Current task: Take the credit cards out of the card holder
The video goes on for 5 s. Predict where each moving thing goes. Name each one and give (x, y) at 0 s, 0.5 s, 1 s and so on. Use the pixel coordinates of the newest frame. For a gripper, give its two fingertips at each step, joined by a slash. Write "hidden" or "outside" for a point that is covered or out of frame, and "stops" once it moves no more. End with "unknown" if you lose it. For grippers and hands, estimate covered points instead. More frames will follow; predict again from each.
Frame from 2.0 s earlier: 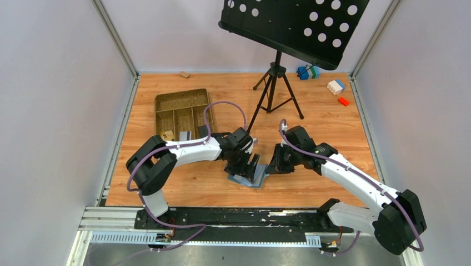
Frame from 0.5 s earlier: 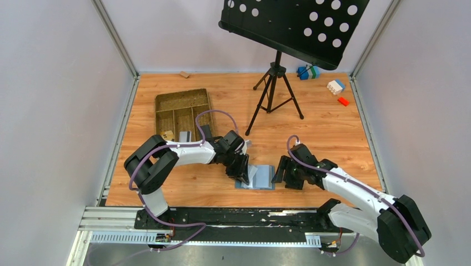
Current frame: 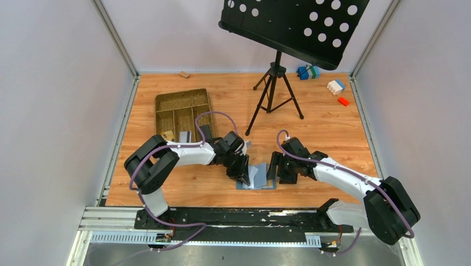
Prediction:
blue card holder: (256, 177) (258, 178) (258, 178) (258, 178) (258, 178) (259, 177) (262, 175) (265, 168) (268, 160) stops
gold credit card with black stripe: hidden hidden hidden (251, 176) (250, 175) (251, 175) (254, 172) (258, 166) (261, 158) stops
robot's left gripper: (247, 185)/(250, 185) (248, 186)/(253, 185) (240, 186)/(251, 185) (229, 189)/(244, 188) (236, 185)/(249, 183) (245, 183)/(246, 183) (250, 182)/(250, 182) (256, 173)/(256, 173) (258, 164)/(258, 164) stops
robot's right gripper: (266, 179)/(278, 182) (258, 178)/(271, 180) (257, 179)/(265, 178) (253, 184)/(260, 184) (251, 185)/(257, 185) (252, 182)/(257, 182) (256, 175)/(262, 177) (260, 165)/(264, 167) (262, 155)/(264, 157) (264, 152)/(264, 152) (266, 153)/(266, 153)

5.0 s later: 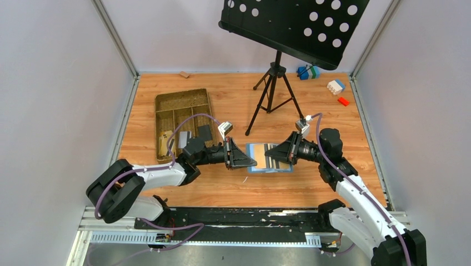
blue card holder: (269, 158) (266, 160) (268, 160) (269, 160) (269, 159) (266, 156) (267, 155) (268, 154) (268, 156) (261, 162) (250, 175)
gold credit card with black stripe: (261, 156) (266, 158) (265, 159) (265, 159) (263, 158) (261, 154) (261, 153) (261, 153) (261, 154) (265, 154) (272, 153)
robot's left gripper: (256, 162)/(256, 162) (254, 164)/(254, 164) (256, 164)/(257, 162) (258, 163)/(258, 163) (257, 160)/(257, 160) (255, 158)/(255, 158) (257, 158)/(257, 158) (257, 157)/(257, 157) (255, 158)/(255, 158) (251, 160)/(251, 160) (239, 181)/(239, 181)
robot's right gripper: (266, 153)/(266, 153) (269, 155)/(269, 155) (268, 157)/(268, 157) (267, 156)/(267, 157) (268, 158)/(268, 160) (267, 157)/(268, 159) (267, 154)/(267, 155) (267, 153)/(267, 154) (267, 154)/(267, 154) (268, 156)/(268, 156) (278, 157)/(278, 157)

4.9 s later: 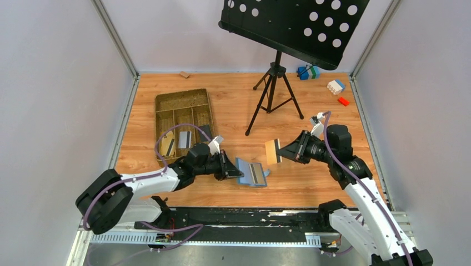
blue card holder: (252, 173) (245, 181) stops
gold credit card with black stripe: (273, 151) (271, 159) (254, 162) (247, 155) hidden hidden (167, 146) (167, 146) (167, 145) hidden hidden
robot's left gripper: (243, 175)/(243, 175) (224, 181)/(235, 180) (233, 167)/(241, 166) (242, 160)/(244, 158) (238, 160)/(238, 160) (185, 146)/(185, 146) (162, 142)/(162, 142) (168, 147)/(168, 147) (164, 149)/(173, 149) (180, 151)/(196, 150) (206, 186)/(219, 185)
robot's right gripper: (277, 152)/(277, 152) (274, 160)/(274, 160) (257, 161)/(257, 161) (251, 155)/(251, 155) (249, 157)/(254, 160) (253, 161)/(261, 164) (258, 164)/(265, 167) (260, 164)/(268, 166) (267, 173)/(279, 176) (264, 177)/(277, 179) (263, 180)/(269, 180)

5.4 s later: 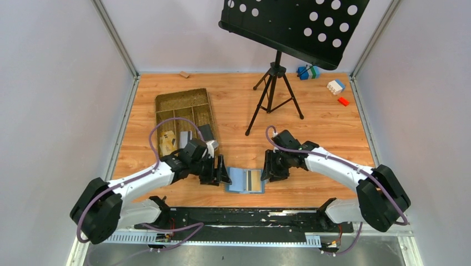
blue card holder: (245, 181) (246, 180) (249, 176) (254, 166) (258, 158) (258, 157) (256, 157) (255, 163) stops
robot's left gripper: (219, 184)/(232, 182) (229, 186)/(239, 183) (241, 182)/(241, 182) (250, 169)/(250, 169) (253, 162)/(253, 162) (253, 161)/(253, 161) (250, 163)/(250, 163) (228, 158)/(237, 156) (252, 159)/(257, 158) (258, 158)/(261, 156) (256, 161)/(260, 159)
robot's right gripper: (262, 179)/(269, 180) (258, 176)/(270, 177) (260, 183)/(277, 185) (260, 165)/(274, 170) (267, 162)/(279, 170) (270, 153)/(274, 158) (271, 156)/(271, 156) (271, 160)/(271, 160) stops

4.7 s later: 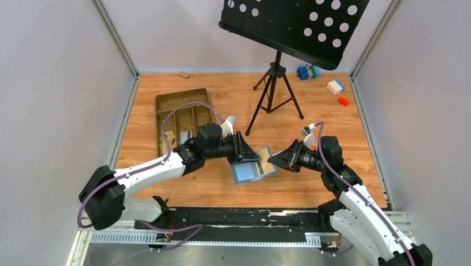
blue card holder: (253, 165) (255, 165) (257, 164) (259, 164) (263, 165) (263, 166) (261, 168) (261, 170) (261, 173) (261, 176) (261, 177)
robot's left gripper: (257, 159)/(260, 157) (257, 164)/(260, 161) (260, 164)/(262, 162) (260, 162)/(260, 162) (251, 166)/(253, 165) (242, 171)/(253, 167) (254, 169)/(254, 169) (253, 176)/(253, 176) stops
robot's right gripper: (269, 160)/(269, 161) (270, 160)/(270, 160) (271, 160)/(271, 160) (271, 160)/(271, 160) (277, 161)/(277, 161) (278, 161)/(278, 161) (276, 162)/(276, 162) (272, 170)/(276, 172) (272, 174)/(282, 177) (266, 180)/(277, 185) (269, 182)/(275, 185)

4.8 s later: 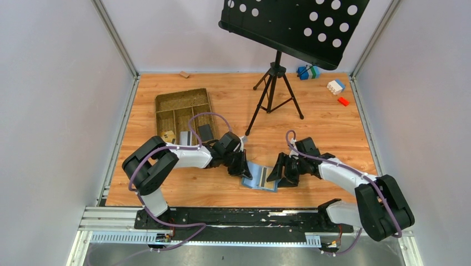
blue card holder: (261, 177) (262, 177) (262, 177) (262, 177) (261, 177) (261, 177) (260, 176) (259, 170) (257, 163) (254, 158) (253, 158)
robot's left gripper: (252, 179)/(252, 179) (253, 179)/(253, 179) (254, 179)/(254, 179) (255, 180)/(255, 180) (255, 180)/(255, 180) (255, 180)/(255, 180) (253, 180)/(253, 180) (238, 170)/(246, 171) (253, 168)/(256, 168) (253, 167)/(257, 166) (254, 165)/(256, 164)
robot's right gripper: (267, 181)/(275, 185) (270, 183)/(274, 186) (270, 180)/(278, 184) (268, 178)/(273, 181) (268, 179)/(269, 180) (267, 182)/(268, 182) (269, 182)/(270, 183) (271, 173)/(271, 173) (267, 167)/(267, 167) stops

